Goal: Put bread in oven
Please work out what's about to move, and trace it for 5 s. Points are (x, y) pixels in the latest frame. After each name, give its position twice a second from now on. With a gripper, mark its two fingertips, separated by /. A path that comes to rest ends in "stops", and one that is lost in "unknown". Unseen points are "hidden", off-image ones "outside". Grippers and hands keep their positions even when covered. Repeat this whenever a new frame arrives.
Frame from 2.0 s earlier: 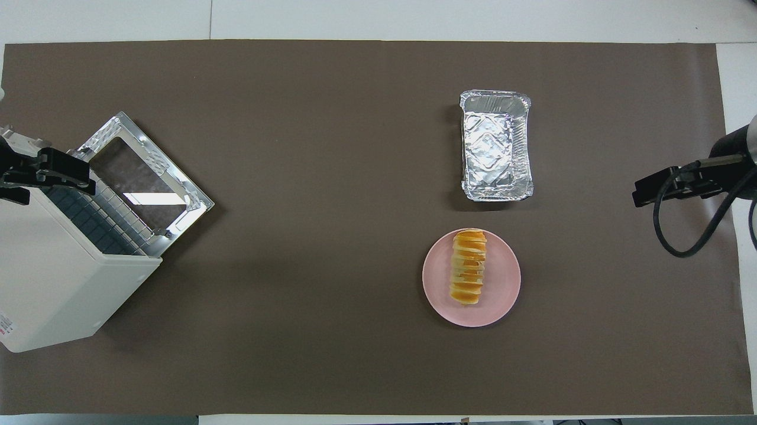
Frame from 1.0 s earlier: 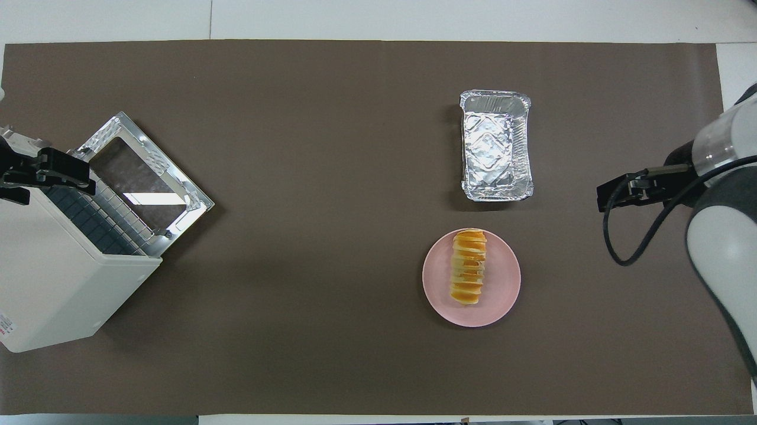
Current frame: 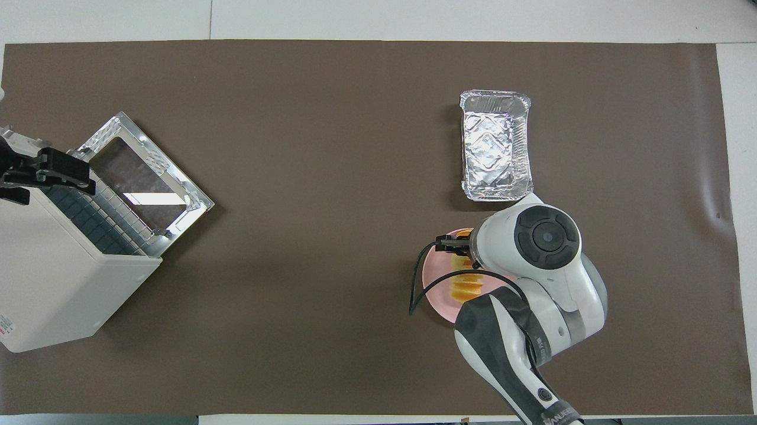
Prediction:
golden ridged bread: (468, 267) (468, 267) (468, 267) (477, 237) (505, 175) (505, 140) (498, 133) stops
robot's right gripper: (495, 250)/(450, 245) (490, 259)/(448, 255) (474, 258)/(457, 256) (474, 238)/(467, 238) (507, 167)/(500, 167) (504, 135)/(498, 135) (498, 128)/(492, 128) (493, 124)/(487, 124) (508, 124)/(475, 124) (528, 122)/(485, 121) (556, 124)/(514, 129)

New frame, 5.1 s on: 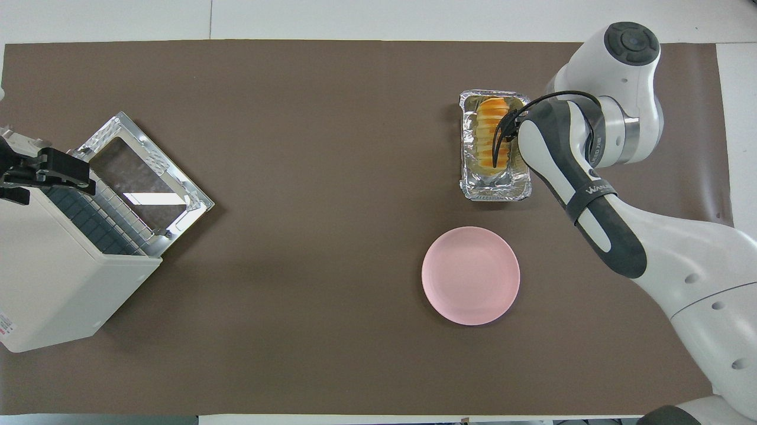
golden ridged bread: (492, 135) (494, 137) (498, 139) (488, 135) (418, 138) (332, 168) (319, 185) stops
aluminium foil tray: (496, 145) (496, 146) (500, 149) (487, 146) (415, 151) (325, 181) (313, 197) stops
robot's left gripper: (87, 187)/(24, 196) (87, 187)/(24, 196) (87, 187)/(24, 196) (87, 187)/(24, 196) (87, 187)/(24, 196) (87, 187)/(24, 196) (87, 187)/(24, 196) (87, 187)/(24, 196) (103, 179)/(41, 186) (175, 171)/(116, 171) (299, 170)/(249, 172)
robot's right gripper: (551, 130)/(510, 135) (538, 145)/(517, 147) (524, 146)/(524, 146) (524, 136)/(523, 136) (437, 148)/(436, 148) (356, 181)/(355, 181) (343, 199)/(342, 198) (342, 200)/(342, 200) (355, 196)/(325, 190) (413, 153)/(368, 136) (537, 137)/(489, 129)

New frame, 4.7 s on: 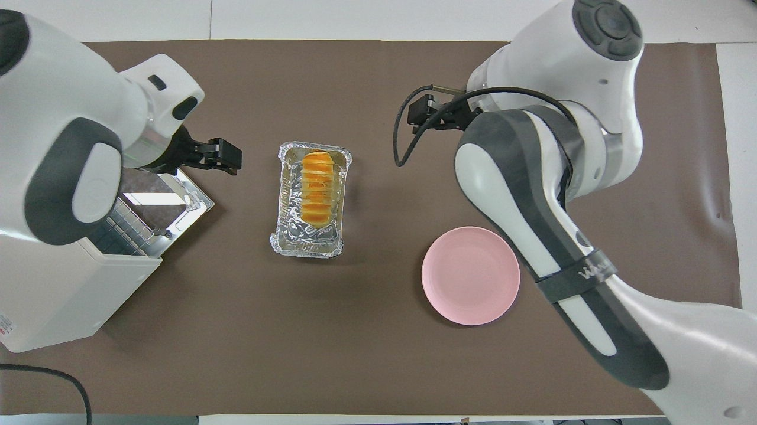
golden ridged bread: (317, 189) (317, 189) hidden (317, 189) (309, 189) (203, 149) (130, 166) (101, 194) (83, 203) (78, 202) (73, 198)
aluminium foil tray: (311, 201) (311, 201) (311, 201) (311, 201) (304, 202) (195, 160) (125, 174) (95, 197) (79, 200) (76, 200) (74, 196)
robot's left gripper: (228, 167)/(173, 167) (336, 181)/(289, 180) (371, 205)/(328, 205) (360, 211)/(341, 213) (336, 202)/(335, 202) (237, 145)/(236, 146) (155, 151)/(154, 152) (133, 183)/(132, 183) (111, 195)/(110, 195) (112, 183)/(90, 195) (122, 134)/(73, 159)
robot's right gripper: (465, 139)/(417, 128) (602, 139)/(553, 137) (683, 152)/(627, 162) (715, 196)/(653, 208) (716, 203)/(654, 215) (724, 199)/(662, 210) stops

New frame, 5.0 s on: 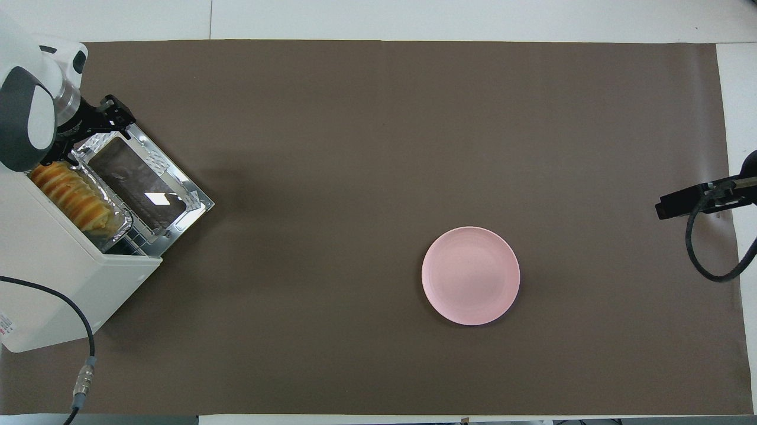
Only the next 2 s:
robot's left gripper: (122, 134)/(73, 159) (92, 162)/(29, 171) (87, 192)/(25, 197) (79, 193)/(15, 198) (80, 196)/(17, 200)

